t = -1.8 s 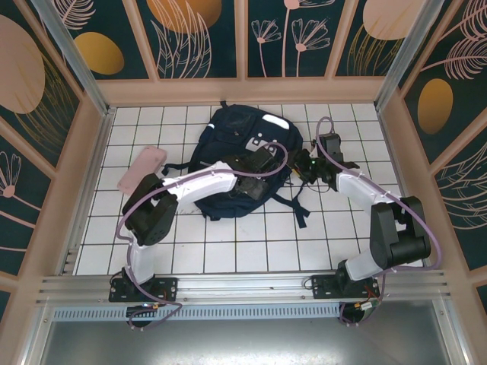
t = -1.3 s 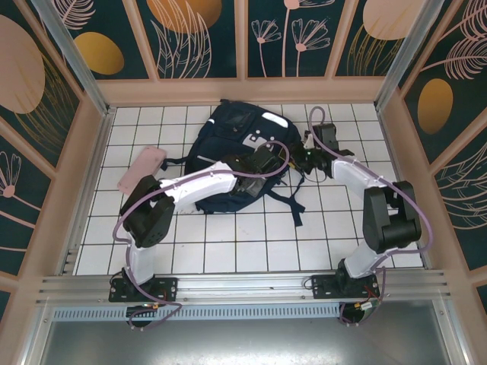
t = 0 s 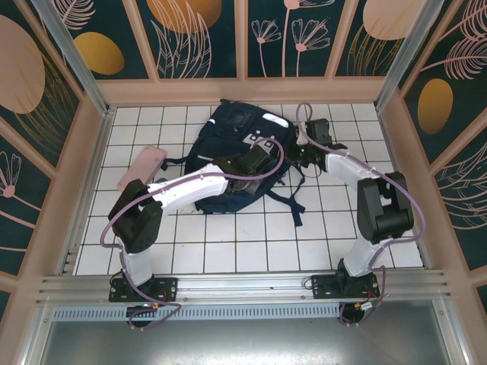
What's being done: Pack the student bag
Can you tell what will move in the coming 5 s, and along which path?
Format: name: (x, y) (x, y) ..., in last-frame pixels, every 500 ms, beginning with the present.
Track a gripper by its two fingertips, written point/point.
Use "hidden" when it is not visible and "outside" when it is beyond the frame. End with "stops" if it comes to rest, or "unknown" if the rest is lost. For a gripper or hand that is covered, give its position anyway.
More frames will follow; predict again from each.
navy backpack: (240, 156) (240, 155) (240, 155) (240, 155) (240, 155) (240, 154) (240, 154) (240, 154) (243, 154) (251, 154) (258, 154)
left gripper: (256, 189)/(252, 194) (258, 180)/(253, 186) (257, 180)/(253, 186) (257, 180)/(253, 186) (257, 180)/(253, 186) (256, 173)/(253, 179) (256, 173)/(253, 179) (256, 173)/(253, 179) (258, 173)/(254, 179) (258, 171)/(254, 177) (254, 167)/(249, 173)
right gripper: (281, 156)/(286, 161) (274, 162)/(274, 168) (276, 150)/(277, 156) (275, 148)/(276, 154) (275, 153)/(276, 159) (273, 161)/(273, 167) (270, 144)/(271, 150) (269, 145)/(270, 151) (269, 151)/(270, 157) (274, 156)/(274, 162) (287, 150)/(287, 155)

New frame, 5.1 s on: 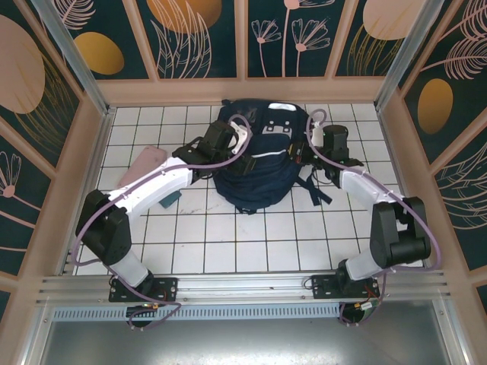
left gripper: (253, 167)/(248, 173) (255, 164)/(251, 169) (258, 161)/(254, 166) (261, 158)/(257, 162) (264, 153)/(260, 157) (259, 157)/(254, 162) (254, 162)/(249, 167) (255, 161)/(251, 166) (258, 155)/(257, 161) (263, 165)/(263, 173) (264, 169)/(264, 174)
right gripper: (290, 148)/(289, 154) (291, 148)/(290, 153) (292, 147)/(292, 153) (294, 147)/(293, 153) (274, 154)/(273, 163) (278, 158)/(280, 165) (284, 154)/(288, 159) (279, 149)/(283, 155) (272, 148)/(276, 154) (268, 150)/(272, 155) (267, 151)/(271, 157)

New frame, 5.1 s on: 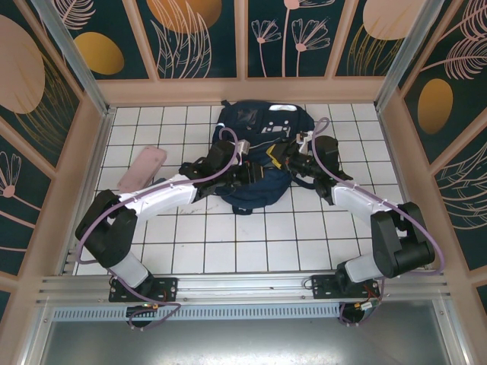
navy backpack: (258, 154) (260, 156) (266, 158) (270, 158) (273, 160) stops
left gripper: (263, 170)/(263, 173) (255, 174)/(255, 178) (236, 174)/(236, 177) (229, 167)/(229, 170) (234, 165)/(234, 169) (239, 168)/(238, 172) (238, 162)/(238, 167) (232, 156)/(232, 164) (209, 151)/(210, 160) (181, 147)/(185, 156) (161, 142)/(167, 153)
right gripper: (267, 151)/(271, 157) (270, 154)/(273, 159) (279, 154)/(282, 158) (287, 152)/(290, 157) (279, 152)/(282, 157) (278, 161)/(280, 166) (286, 167)/(288, 172) (286, 163)/(289, 167) (286, 165)/(289, 170) (286, 171)/(289, 175) (285, 175)/(288, 179)

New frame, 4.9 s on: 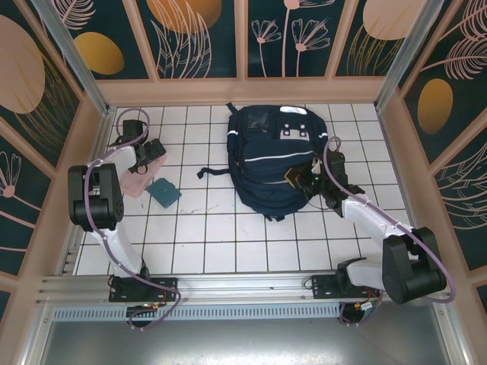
pink pencil case: (142, 172) (165, 173) (189, 183) (193, 187) (193, 194) (194, 203) (195, 207) (195, 206) (197, 204) (196, 200) (194, 200)
teal wallet: (164, 192) (176, 199) (195, 211) (199, 216) (203, 221) (212, 226) (220, 228) (222, 228) stops
left gripper: (159, 143)/(164, 153) (179, 145)/(185, 156) (199, 151)/(204, 162) (201, 157)/(203, 168) (198, 174)/(200, 186) (192, 189)/(196, 199) (188, 199)/(192, 207) (186, 200)/(189, 208) stops
right gripper: (285, 175)/(288, 179) (285, 175)/(288, 179) (285, 175)/(288, 179) (283, 176)/(291, 186) (255, 174)/(263, 187) (219, 179)/(227, 190) (197, 191)/(208, 201) (199, 194)/(210, 204) stops

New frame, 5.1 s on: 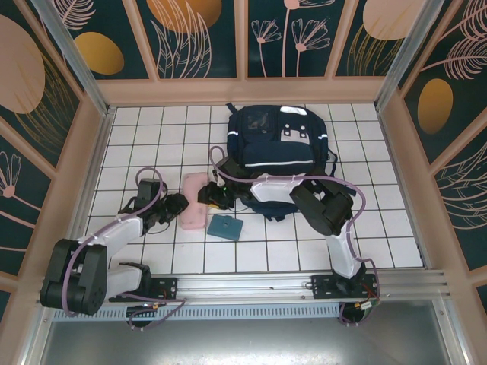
pink pencil case: (194, 201) (193, 200) (193, 199) (194, 197) (206, 191) (262, 164) (310, 155) (332, 165) (324, 167) (308, 168) (291, 169)
left gripper: (185, 198)/(188, 206) (187, 202)/(185, 212) (188, 203)/(185, 213) (188, 203)/(185, 214) (195, 199)/(192, 210) (226, 176)/(225, 188) (263, 170)/(259, 181) (285, 183)/(277, 189) (278, 178)/(274, 182) (279, 168)/(274, 172) (280, 158)/(275, 163)
right gripper: (199, 195)/(208, 206) (194, 190)/(202, 201) (191, 190)/(199, 201) (188, 191)/(197, 202) (198, 187)/(206, 197) (256, 163)/(263, 173) (306, 154)/(312, 165) (329, 164)/(335, 175) (322, 166)/(329, 177) (309, 165)/(315, 177) (295, 164)/(301, 176)

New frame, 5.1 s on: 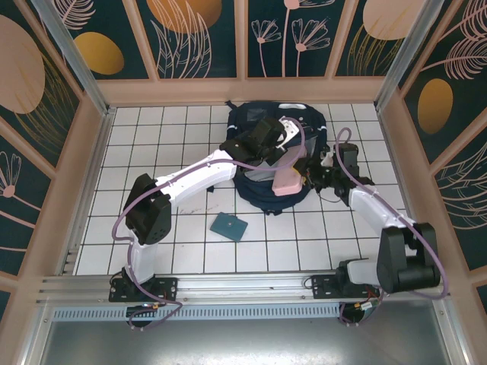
pink pencil case: (289, 169) (280, 143) hidden hidden hidden hidden hidden hidden hidden hidden hidden
left gripper: (280, 157)/(275, 161) (279, 155)/(274, 159) (276, 151)/(272, 155) (277, 151)/(272, 156) (282, 159)/(277, 164) (260, 159)/(256, 166) (236, 158)/(234, 167) (235, 167)/(232, 175) (239, 169)/(236, 175) stops
right gripper: (293, 164)/(299, 176) (289, 151)/(295, 162) (284, 151)/(290, 161) (284, 159)/(294, 179) (299, 167)/(310, 185) (288, 166)/(298, 184) (274, 165)/(283, 183) (278, 163)/(282, 171) (281, 151)/(284, 158) (281, 150)/(285, 157) (277, 150)/(281, 157)

